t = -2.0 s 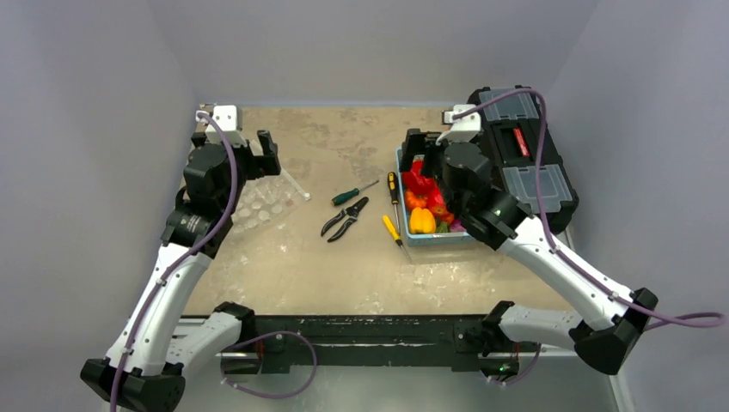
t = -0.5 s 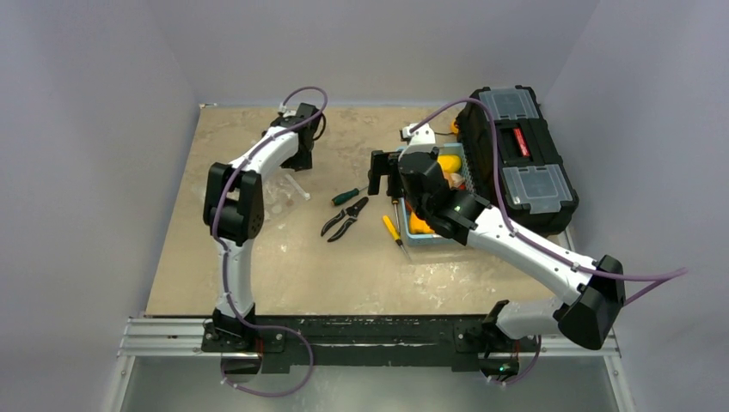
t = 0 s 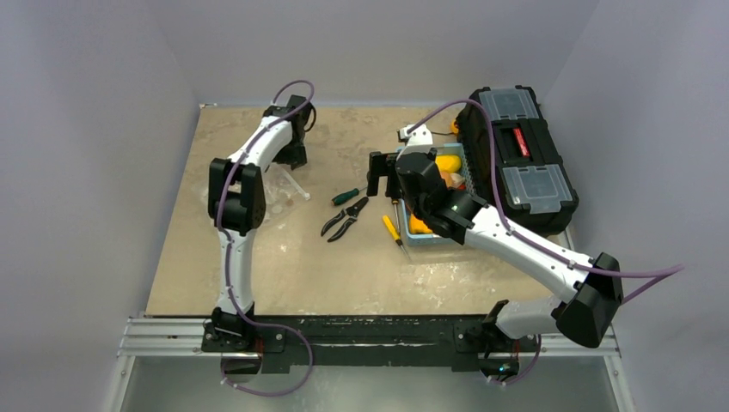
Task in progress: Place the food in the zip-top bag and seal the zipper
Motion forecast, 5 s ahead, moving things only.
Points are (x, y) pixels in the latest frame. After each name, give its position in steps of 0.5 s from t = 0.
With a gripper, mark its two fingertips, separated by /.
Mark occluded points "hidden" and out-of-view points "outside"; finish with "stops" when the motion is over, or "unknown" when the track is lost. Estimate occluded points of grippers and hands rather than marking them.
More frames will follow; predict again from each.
clear zip-top bag: (257, 204) (256, 203) (254, 197) (262, 194) (274, 198) (280, 201) (279, 209) (275, 212) (277, 210) (272, 216) (265, 223)
robot's left gripper: (265, 170)/(290, 169) (272, 178)/(287, 177) (278, 178)/(279, 177) (276, 176)/(277, 176) (297, 196)/(298, 196) (299, 196)/(300, 196) (291, 195)/(297, 195) (283, 191)/(287, 191) (273, 187)/(274, 187) (272, 206)/(273, 206) (269, 206)/(270, 206)
robot's right gripper: (369, 174)/(406, 170) (369, 176)/(406, 173) (366, 178)/(403, 174) (337, 199)/(367, 191) (311, 206)/(338, 209) (308, 198)/(325, 202) (302, 207)/(303, 207) (300, 212)/(301, 212) (309, 217)/(310, 217) (306, 223)/(314, 220) (322, 205)/(352, 192)

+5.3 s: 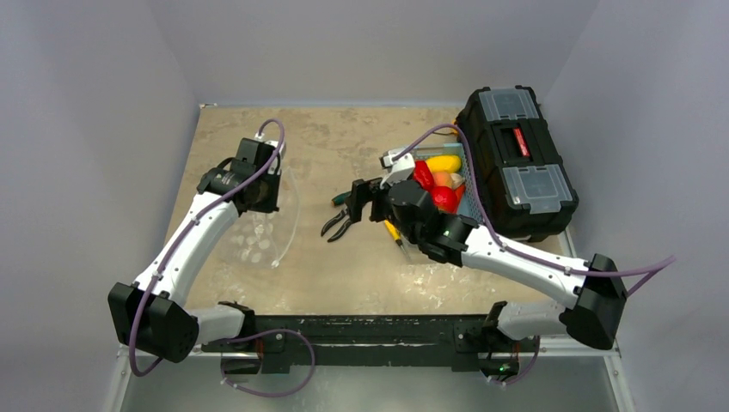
clear zip-top bag: (261, 226) (265, 225) (269, 224) (269, 224) (269, 224) (269, 224) (269, 223) (270, 221) (277, 219) stops
red bell pepper: (418, 178) (418, 178) (418, 178) hidden hidden hidden (319, 213) (303, 213) (301, 203) (283, 214) (267, 225)
robot's left gripper: (270, 206)/(271, 206) (276, 207)/(277, 207) (281, 207)/(282, 208) (282, 208)/(283, 208) (283, 209)/(284, 209) (284, 209)/(285, 209) (284, 209)/(284, 209) (281, 203)/(282, 203) stops
robot's right gripper: (346, 197)/(380, 187) (405, 181)/(440, 186) (400, 177)/(434, 177) (403, 174)/(434, 173) (414, 172)/(433, 171) (379, 181)/(396, 175) (303, 222)/(313, 212) (295, 213)/(309, 208) (291, 200)/(306, 197) (289, 203)/(312, 197) (313, 188)/(339, 179)

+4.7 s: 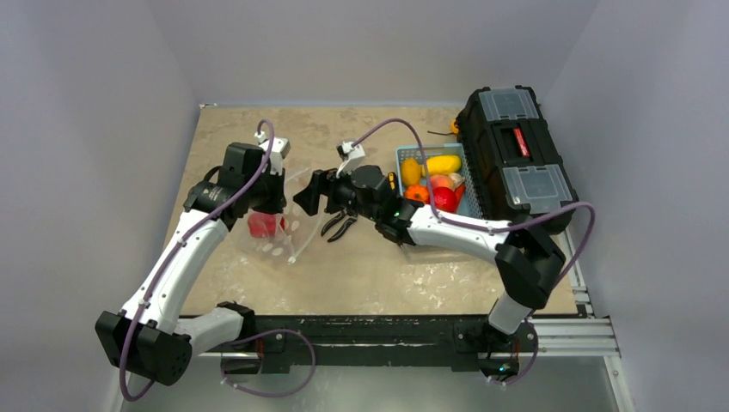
red apple: (442, 200) (442, 200) hidden hidden hidden hidden (353, 204) (299, 224) (295, 223) (287, 228) (285, 230)
robot's right gripper: (294, 198)/(318, 190) (350, 189)/(381, 182) (410, 177)/(445, 182) (430, 191)/(462, 201) (430, 198)/(455, 205) (429, 191)/(450, 196) (337, 227)/(350, 215) (297, 226)/(311, 213) (293, 212)/(317, 198) (295, 209)/(321, 193) (334, 212)/(364, 196)

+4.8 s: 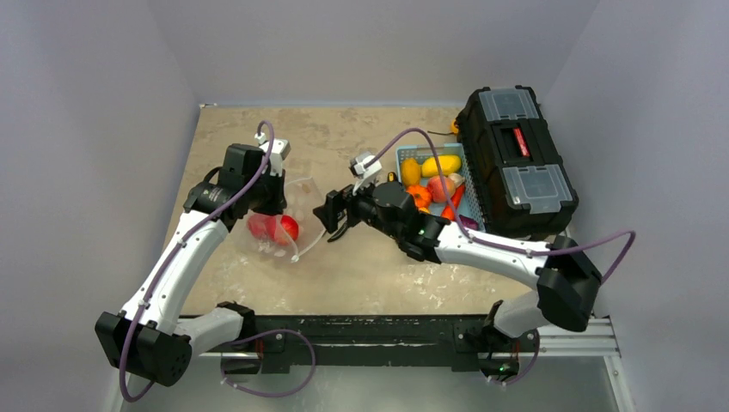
red apple: (285, 230) (285, 230) (285, 230) (285, 230) (284, 230) (284, 231) (283, 232) (284, 232) (286, 232) (285, 237) (275, 241)
yellow bell pepper: (421, 221) (421, 221) (421, 221) (421, 221) (419, 211) (416, 198) (351, 204) (301, 211) (296, 200) (295, 204) (295, 215)
robot's right gripper: (314, 210)/(342, 192) (391, 196)/(424, 199) (417, 211)/(448, 217) (409, 217)/(437, 221) (410, 218)/(432, 220) (418, 191)/(440, 193) (335, 221)/(351, 210) (299, 222)/(316, 209) (291, 207)/(308, 196) (279, 199)/(303, 186) (293, 192)/(320, 176)

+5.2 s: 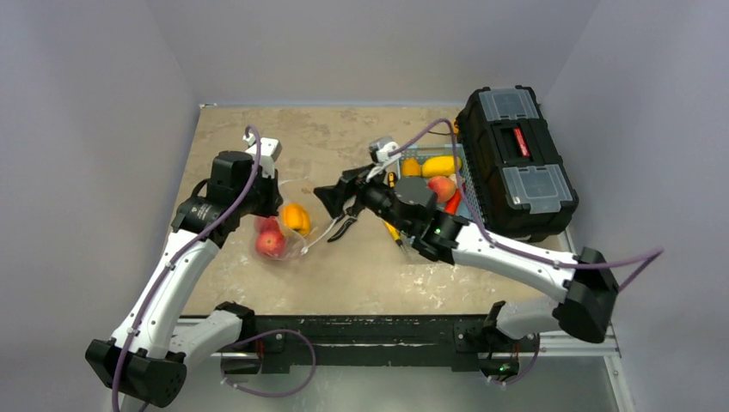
small orange pumpkin: hidden (417, 198) (417, 198) (417, 198) (417, 195) (417, 180) (420, 177) (416, 179) (381, 181) (330, 213) (291, 238)
robot's right gripper: (314, 189)/(341, 173) (415, 177)/(444, 184) (412, 190)/(436, 207) (405, 193)/(429, 211) (408, 193)/(423, 204) (416, 181)/(430, 191) (420, 179)/(433, 186) (422, 184)/(434, 191) (369, 185)/(381, 185) (309, 209)/(310, 209) (300, 220)/(307, 216)

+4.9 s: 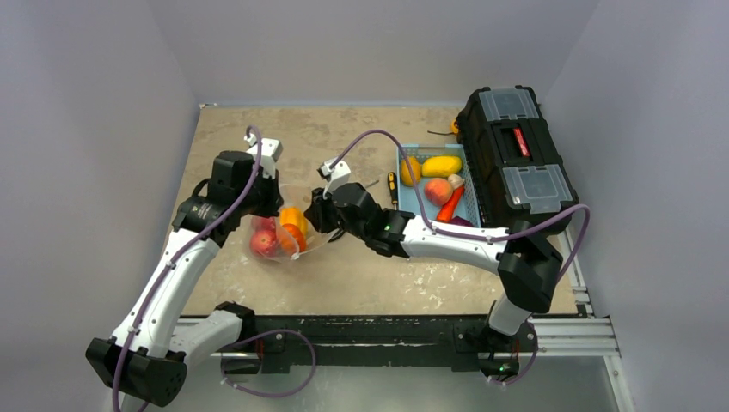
red bell pepper: (267, 224) (280, 210) stops
purple onion: (462, 225) (462, 225) hidden hidden hidden (458, 225) (451, 223) (412, 205) (374, 187) (296, 211) (293, 204)
robot's right gripper: (305, 214)/(309, 212) (300, 227)/(311, 219) (363, 189)/(388, 184) (414, 210)/(450, 213) (437, 214)/(471, 218) (441, 220)/(473, 224) (446, 220)/(467, 222) (439, 195)/(462, 199) (368, 181)/(389, 178) (288, 213)/(306, 201) (286, 202)/(305, 194)

